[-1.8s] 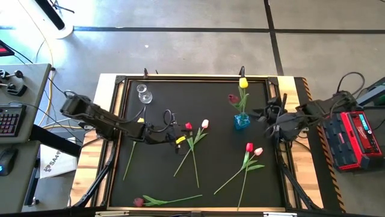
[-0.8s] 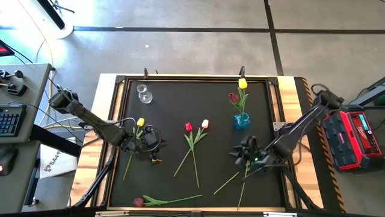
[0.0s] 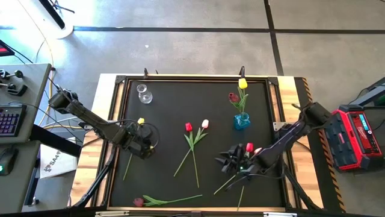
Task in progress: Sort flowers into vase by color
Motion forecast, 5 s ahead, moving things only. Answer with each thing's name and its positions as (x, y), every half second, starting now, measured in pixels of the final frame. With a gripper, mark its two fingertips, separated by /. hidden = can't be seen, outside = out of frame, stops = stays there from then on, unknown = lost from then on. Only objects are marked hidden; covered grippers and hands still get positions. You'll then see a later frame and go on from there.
yellow tulip: (134, 145) (134, 145) (134, 146) (133, 144) (136, 142) (144, 143) (153, 144) (162, 145) (169, 142) (178, 145) (185, 150)
left gripper: (143, 137)/(140, 147) (140, 137)/(131, 139) (137, 137)/(133, 138) (137, 137)/(135, 138) (142, 135)/(141, 137) (154, 135)/(153, 137) (165, 137)/(165, 140) (176, 139)/(176, 142) (183, 137)/(183, 139) (189, 142)/(189, 144) (195, 149)/(195, 151)
right gripper: (218, 154)/(215, 159) (215, 155)/(211, 161) (215, 155)/(211, 161) (215, 155)/(211, 161) (214, 154)/(212, 160) (214, 151)/(212, 159) (211, 148)/(208, 156) (208, 145)/(205, 153) (203, 142)/(200, 149) (208, 143)/(205, 151) (205, 146)/(202, 154)

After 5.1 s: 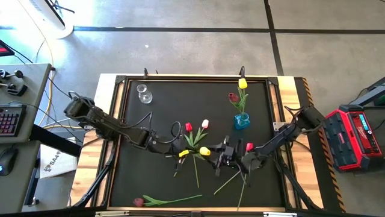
yellow tulip: (186, 151) (187, 151) (188, 149) (200, 140) (229, 126) (254, 112) (267, 100) (270, 96) (264, 103) (257, 108) (259, 107)
left gripper: (196, 150)/(196, 153) (196, 150)/(196, 153) (197, 146)/(196, 152) (197, 142)/(195, 152) (194, 141)/(193, 152) (192, 141)/(192, 151) (192, 138)/(193, 149) (192, 138)/(193, 148) (193, 139)/(194, 150) (194, 142)/(194, 152) (186, 145)/(184, 155)
right gripper: (204, 146)/(201, 155) (200, 147)/(199, 154) (201, 148)/(200, 151) (213, 138)/(213, 141) (241, 120)/(241, 122) (266, 102)/(266, 105) (278, 90)/(278, 92) (281, 87)/(281, 89) (274, 94)/(274, 97) (264, 103)/(264, 106) (268, 93)/(267, 100)

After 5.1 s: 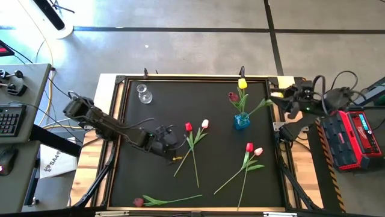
yellow tulip: (260, 106) (248, 117) (245, 119) stops
dark purple tulip: (162, 201) (162, 201) (162, 201) (162, 201) (163, 200) (167, 196) (181, 178) (192, 168) (197, 166) (199, 165) (199, 163)
left gripper: (184, 145)/(182, 156) (161, 169)/(153, 179) (149, 190)/(142, 201) (147, 196)/(144, 206) (148, 197)/(146, 203) (151, 194)/(151, 197) (165, 181)/(166, 184) (178, 172)/(179, 174) (184, 170)/(185, 173) (187, 168)/(188, 171) (188, 166)/(189, 168)
right gripper: (270, 90)/(269, 98) (267, 93)/(266, 103) (253, 112)/(254, 125) (236, 137)/(239, 151) (229, 148)/(232, 163) (224, 155)/(225, 170) (216, 158)/(216, 173) (211, 163)/(210, 176) (196, 162)/(195, 172) (196, 160)/(197, 168) (196, 159)/(198, 165)

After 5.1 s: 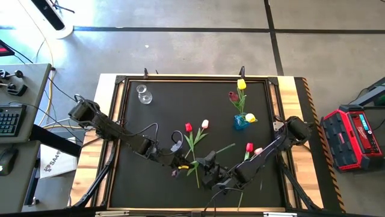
dark purple tulip: (199, 163) (197, 161) (201, 153) (234, 130) (254, 118) (265, 97) (262, 94) (256, 88) (256, 92) (254, 98) (252, 102)
left gripper: (188, 165)/(189, 168) (191, 159)/(188, 168) (188, 164)/(184, 176) (183, 158)/(181, 170) (192, 144)/(192, 153) (197, 126)/(197, 130) (197, 113)/(198, 115) (197, 104)/(198, 106) stops
right gripper: (196, 159)/(199, 165) (197, 158)/(198, 161) (206, 151)/(207, 154) (237, 132)/(238, 135) (256, 119)/(256, 122) (266, 99)/(265, 102) (261, 97)/(260, 99) (254, 87)/(253, 89) (254, 92)/(253, 94) (253, 97)/(252, 99) (252, 98)/(250, 103)

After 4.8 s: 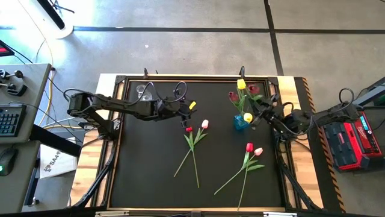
right gripper: (250, 99)/(249, 102) (255, 96)/(251, 105) (256, 98)/(252, 108) (258, 100)/(252, 111) (259, 102)/(253, 115) (260, 108)/(253, 121) (255, 113)/(248, 126) (250, 115)/(243, 128) (247, 115)/(240, 129) stops

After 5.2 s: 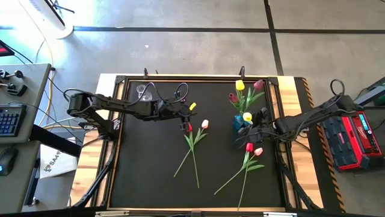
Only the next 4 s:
yellow tulip: (244, 119) (242, 120) (248, 111) (249, 102) (250, 92) stops
dark purple tulip: (250, 99) (247, 99) (260, 93) (263, 86) (263, 79) stops
blue glass vase: (241, 122) (241, 122) (246, 112) (247, 106) (248, 101) (247, 98) (249, 98) stops
yellow tulip: (241, 99) (238, 100) (244, 96) (247, 86) (251, 76) (250, 71) stops
dark purple tulip: (236, 105) (234, 106) (245, 100) (248, 89) (249, 77) (248, 73) stops
right gripper: (245, 116)/(238, 128) (244, 116)/(238, 127) (248, 107)/(242, 118) (250, 101)/(244, 112) (250, 96)/(244, 106) (250, 94)/(243, 103) (252, 93)/(244, 105) (253, 96)/(244, 107) (251, 103)/(243, 114)

